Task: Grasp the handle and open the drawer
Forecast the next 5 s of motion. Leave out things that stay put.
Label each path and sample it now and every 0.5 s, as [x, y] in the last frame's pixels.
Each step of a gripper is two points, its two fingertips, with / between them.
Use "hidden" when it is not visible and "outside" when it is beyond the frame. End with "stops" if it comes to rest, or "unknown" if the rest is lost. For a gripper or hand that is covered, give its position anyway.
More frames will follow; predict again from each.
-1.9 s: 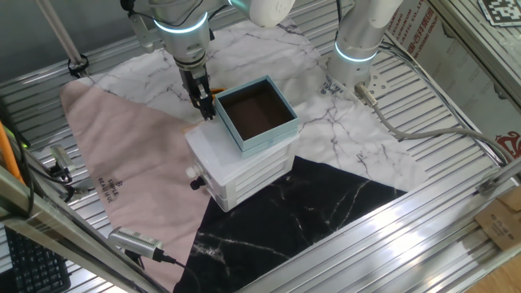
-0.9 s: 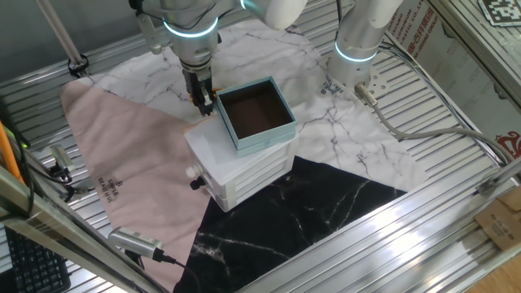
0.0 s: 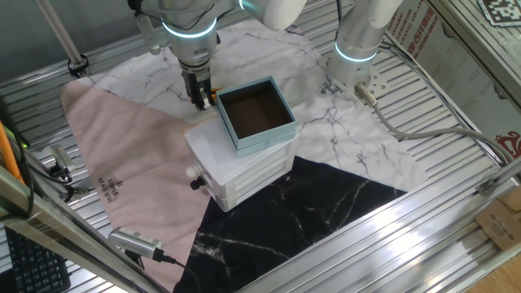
gripper: [201, 110]/[201, 110] [202, 109]/[202, 109] [196, 110]/[196, 110] [172, 112]/[172, 112] [153, 142]/[153, 142] [149, 172]/[149, 172] [153, 185]/[153, 185] [155, 191]/[155, 191] [159, 198]/[159, 198] [164, 201]/[164, 201] [167, 200]/[167, 200]

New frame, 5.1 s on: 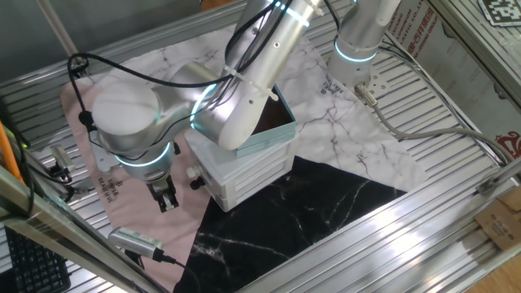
gripper: [168, 200]/[168, 200] [171, 201]/[171, 201] [173, 199]/[173, 199] [173, 200]/[173, 200] [173, 199]/[173, 199] [173, 199]/[173, 199] [173, 199]/[173, 199] [175, 199]/[175, 199] stops

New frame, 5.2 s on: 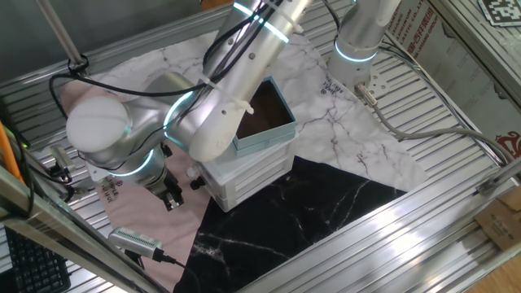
gripper: [179, 198]/[178, 197] [181, 200]/[178, 194] [184, 201]/[178, 189] [185, 199]/[179, 188] [188, 198]/[182, 186] [189, 198]/[183, 186] [192, 197]/[186, 186] [194, 199]/[187, 187] [195, 198]/[188, 187] stops

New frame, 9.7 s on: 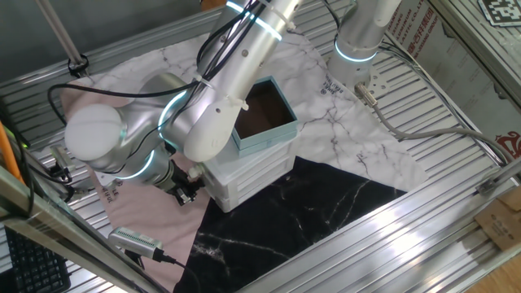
white plastic drawer: [241, 164] [239, 165] [238, 166] [237, 167] [235, 168] [234, 169] [233, 170] [231, 170] [230, 171] stops
gripper: [193, 194]/[190, 189] [192, 195]/[189, 190] [190, 196]/[187, 191] [189, 196]/[186, 191] [187, 198]/[184, 192] [187, 199]/[183, 194] [186, 200]/[183, 195] [184, 200]/[181, 195] [183, 202]/[180, 196] stops

